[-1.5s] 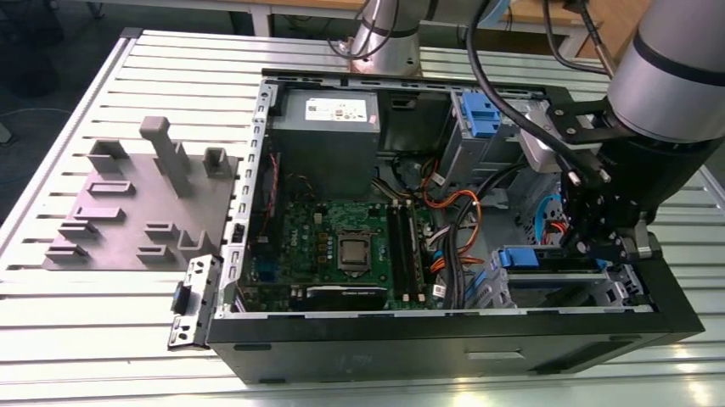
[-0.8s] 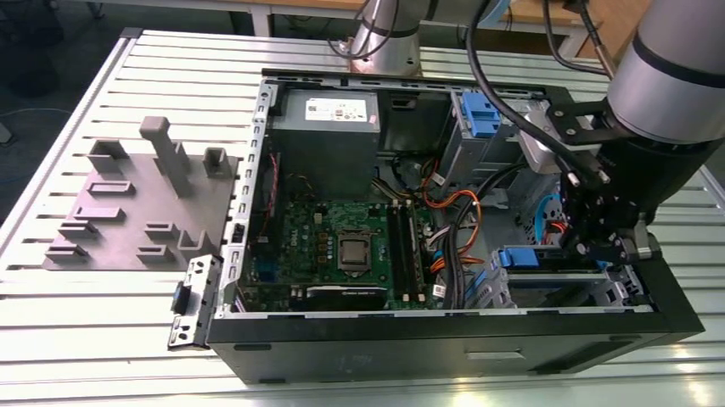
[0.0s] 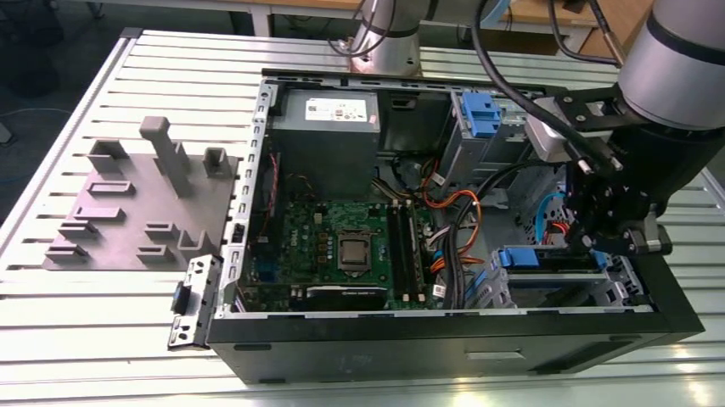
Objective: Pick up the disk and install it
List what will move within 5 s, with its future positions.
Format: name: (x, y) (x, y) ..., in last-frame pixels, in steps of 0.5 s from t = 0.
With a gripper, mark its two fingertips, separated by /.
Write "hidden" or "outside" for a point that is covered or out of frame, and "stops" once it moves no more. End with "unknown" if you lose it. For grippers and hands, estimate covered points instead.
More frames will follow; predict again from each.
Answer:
gripper: (576, 242)/(580, 250) (578, 245)/(578, 246) (578, 245)/(578, 246) (578, 245)/(578, 246) (577, 245)/(577, 246) (575, 243)/(575, 243) (577, 238)/(578, 238) (573, 236)/(573, 237) (577, 230)/(578, 230) (586, 220)/(587, 220) (594, 209)/(595, 210)

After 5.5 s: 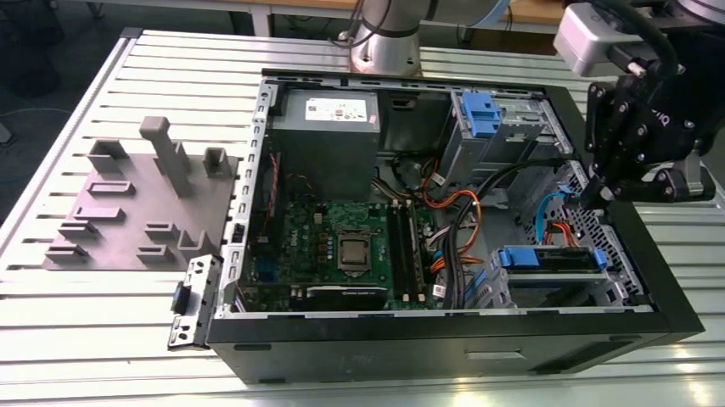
gripper: (592, 203)/(592, 204) (589, 201)/(589, 201) (583, 197)/(584, 198) (578, 194)/(578, 194) (573, 189)/(574, 190) (571, 187)/(574, 192) (568, 186)/(573, 197) (564, 191)/(569, 202) (562, 196)/(566, 205) stops

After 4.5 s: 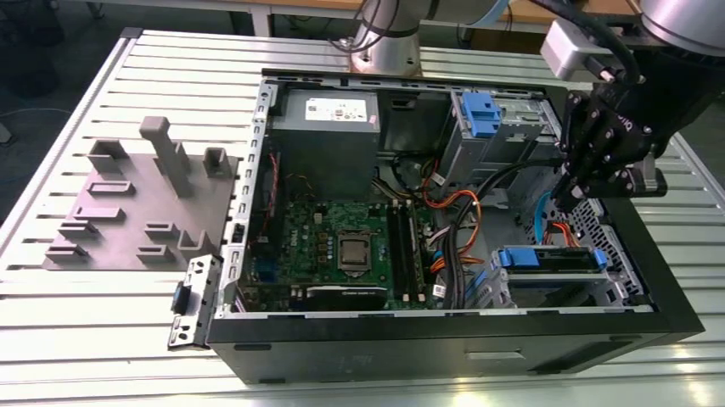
gripper: (562, 199)/(565, 203) (560, 199)/(564, 207) (558, 204)/(562, 213) (556, 211)/(558, 216) (554, 217)/(557, 222) (554, 219)/(556, 224) (549, 226)/(551, 231) (552, 235)/(554, 241) (551, 235)/(553, 241) (551, 239)/(553, 244) (553, 241)/(555, 246)

